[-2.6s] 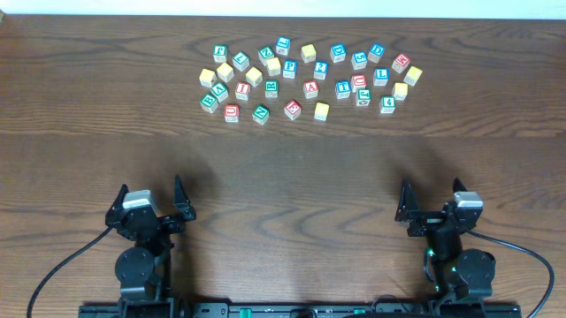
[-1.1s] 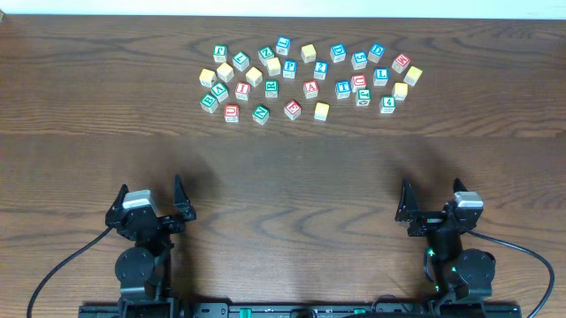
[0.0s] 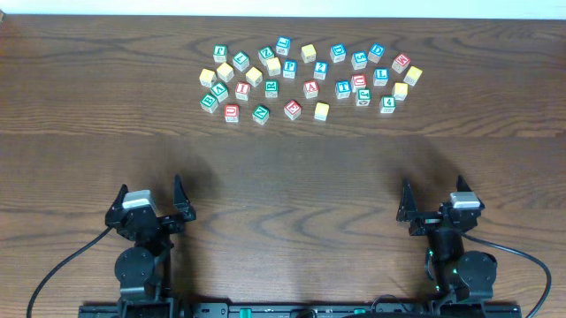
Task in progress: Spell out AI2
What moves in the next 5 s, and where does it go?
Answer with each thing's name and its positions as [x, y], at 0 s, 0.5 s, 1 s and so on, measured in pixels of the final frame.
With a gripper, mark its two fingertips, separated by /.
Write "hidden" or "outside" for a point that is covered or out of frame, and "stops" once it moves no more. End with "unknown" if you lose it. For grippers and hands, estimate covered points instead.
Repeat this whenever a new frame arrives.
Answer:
robot's left gripper: [133, 183]/[181, 176] [127, 176]/[177, 168] [115, 149]/[168, 142] [111, 104]/[167, 99] [138, 73]/[187, 70] [143, 80]/[191, 75] [139, 82]/[187, 74] [136, 88]/[184, 79] stops
robot's right gripper: [406, 179]/[455, 176] [409, 175]/[461, 170] [414, 151]/[468, 143] [403, 101]/[455, 92] [384, 75]/[430, 67] [373, 70]/[414, 62] [333, 51]/[376, 45] [299, 57]/[329, 53] [302, 67]/[324, 65] [302, 71]/[320, 69] [302, 80]/[320, 78]

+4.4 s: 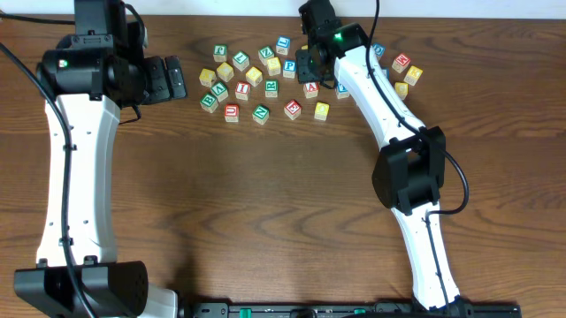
red letter A block: [310, 89] [310, 89] [310, 89] [310, 89] [311, 89] [311, 91] [308, 94] [305, 97] [296, 113] hidden hidden
robot's left gripper: [136, 89]/[184, 80] [136, 90]/[184, 81] [136, 90]/[184, 81] [136, 90]/[184, 81] [136, 90]/[184, 81] [136, 90]/[184, 81] [136, 90]/[184, 81] [136, 90]/[184, 81] [125, 83]/[175, 74] [120, 83]/[171, 74] [120, 83]/[171, 74]
robot's right gripper: [303, 72]/[321, 70] [302, 80]/[320, 78] [302, 80]/[319, 79] [303, 83]/[316, 81] [306, 83]/[315, 82] [305, 85]/[316, 83] [309, 85]/[316, 84] [309, 78]/[317, 77] [290, 109]/[298, 107] [274, 141]/[282, 139] [270, 145]/[278, 144]

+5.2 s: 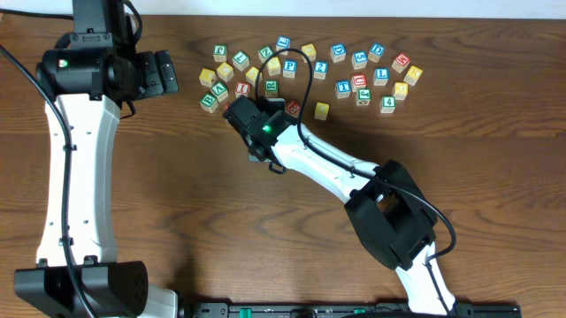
robot's left gripper: [120, 83]/[171, 74] [120, 84]/[171, 74] [120, 84]/[171, 74] [120, 85]/[171, 74] [130, 84]/[180, 74] [175, 85]/[220, 80] [215, 79]/[253, 78] [235, 75]/[269, 79] [236, 72]/[265, 79] [229, 73]/[256, 78] [233, 77]/[256, 82]
robot's right gripper: [271, 146]/[279, 146] [269, 148]/[277, 148] [265, 150]/[280, 150] [269, 128]/[290, 127] [310, 96]/[337, 96] [330, 94]/[356, 95] [336, 97]/[365, 97] [355, 96]/[384, 97] stops

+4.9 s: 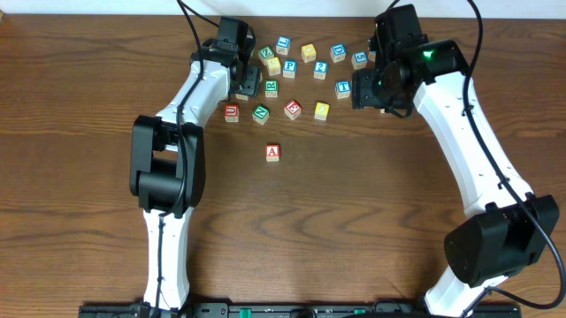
robot's left gripper: [233, 77]/[256, 81] [237, 85]/[252, 88] [238, 84]/[250, 86] [240, 47]/[255, 49] [240, 65]/[259, 68] [231, 76]/[251, 78] [234, 87]/[252, 90] [238, 89]/[248, 90] [237, 71]/[248, 72] [275, 110]/[287, 110] [299, 146]/[310, 146]
robot's right gripper: [354, 96]/[385, 97] [355, 96]/[385, 97] [355, 96]/[386, 96] [357, 91]/[388, 92] [359, 91]/[390, 92] [359, 93]/[391, 93] [359, 93]/[391, 94] [359, 93]/[391, 94] [359, 90]/[391, 91] [396, 79]/[429, 85] [404, 78]/[437, 86]

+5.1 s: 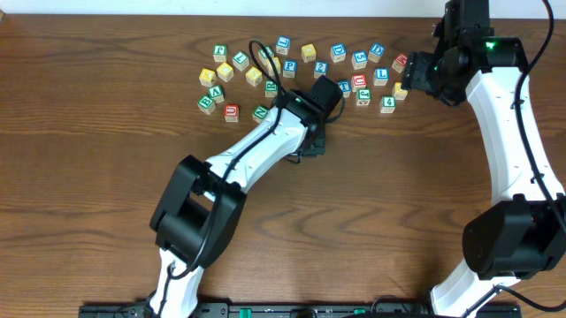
robot's left gripper: [300, 146]/[310, 147] [295, 150]/[306, 150] [293, 148]/[303, 148] [289, 150]/[306, 149] [289, 150]/[307, 149] [275, 106]/[297, 105] [156, 88]/[179, 80] [144, 90]/[172, 80] stops
robot's right gripper: [404, 78]/[437, 86] [404, 80]/[437, 87] [404, 80]/[437, 88] [404, 81]/[437, 88] [404, 81]/[437, 88] [393, 80]/[426, 86] [338, 43]/[373, 44] [309, 56]/[339, 58] [308, 67]/[331, 70] [312, 61]/[330, 64] [315, 62]/[327, 64]

